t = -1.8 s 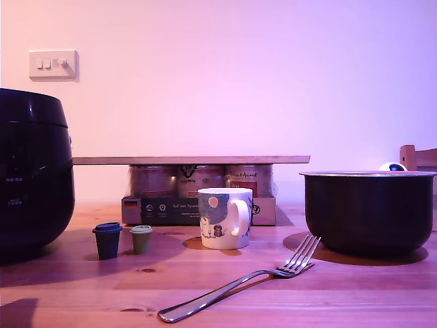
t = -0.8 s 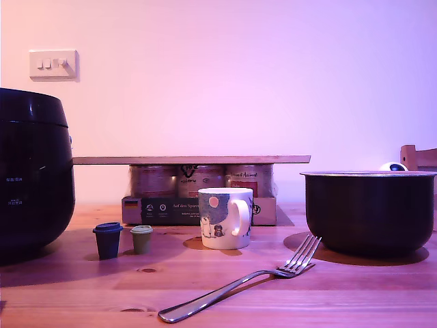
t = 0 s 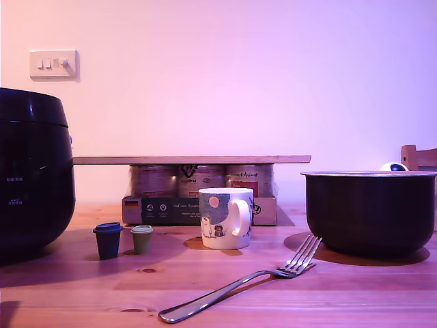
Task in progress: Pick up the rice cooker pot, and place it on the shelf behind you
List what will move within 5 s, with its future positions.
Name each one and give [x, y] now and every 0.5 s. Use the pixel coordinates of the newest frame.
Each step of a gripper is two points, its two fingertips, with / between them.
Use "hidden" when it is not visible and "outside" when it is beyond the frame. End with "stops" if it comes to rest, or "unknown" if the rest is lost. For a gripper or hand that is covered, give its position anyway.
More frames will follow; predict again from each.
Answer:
black robot gripper: outside outside outside [392, 80]/[398, 85] [375, 138]/[382, 140] [361, 177]/[369, 178] [351, 170]/[356, 171] [342, 140]/[350, 141] [332, 168]/[344, 167] [341, 206]/[351, 202] [350, 212]/[359, 207]

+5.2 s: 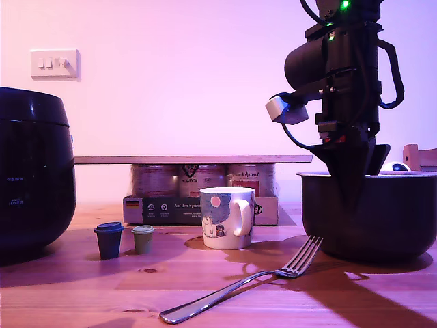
black rice cooker pot: [371, 216] [371, 216] [369, 208] [355, 169] [341, 129] [326, 100] [307, 87] [302, 55] [296, 51] [298, 74] [298, 105]
black robot gripper: [350, 212]/[359, 207] [350, 211]/[359, 207] [345, 209]/[350, 203] [328, 165]/[333, 160] [311, 122]/[316, 117] [293, 92]/[299, 87] [276, 81]/[282, 77] [270, 48]/[276, 44] [266, 43]/[272, 40] [266, 68]/[272, 64] [267, 99]/[273, 95]

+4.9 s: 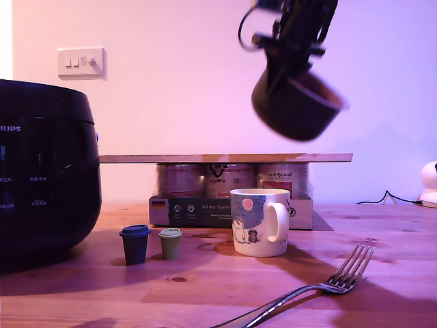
black rice cooker pot: [297, 102] [296, 115] [282, 120] [280, 121] [279, 122] [272, 123] [259, 124] [247, 126] [239, 127] [233, 127] [227, 127]
black robot gripper: [266, 96]/[272, 92] [266, 106]/[273, 103] [257, 99]/[265, 99] [252, 91]/[260, 92] [252, 68]/[260, 69] [266, 37]/[271, 39] [279, 13]/[282, 14] [283, 1]/[286, 1] outside outside [298, 15]/[302, 17]

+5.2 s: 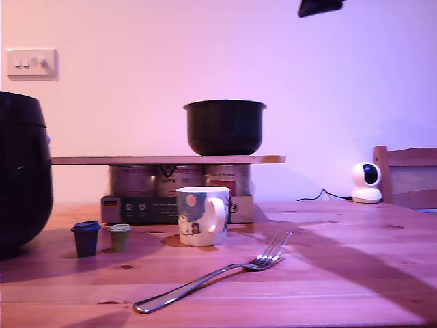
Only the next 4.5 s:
black rice cooker pot: [225, 127] [218, 128] [212, 128] [207, 128] stops
black robot gripper: [298, 15]/[302, 17] [293, 37]/[296, 39] [287, 59]/[291, 61] [282, 77]/[286, 79] [280, 81]/[284, 83] [297, 21]/[301, 23] [336, 24]/[340, 26] [383, 29]/[386, 31] [414, 14]/[417, 18] outside

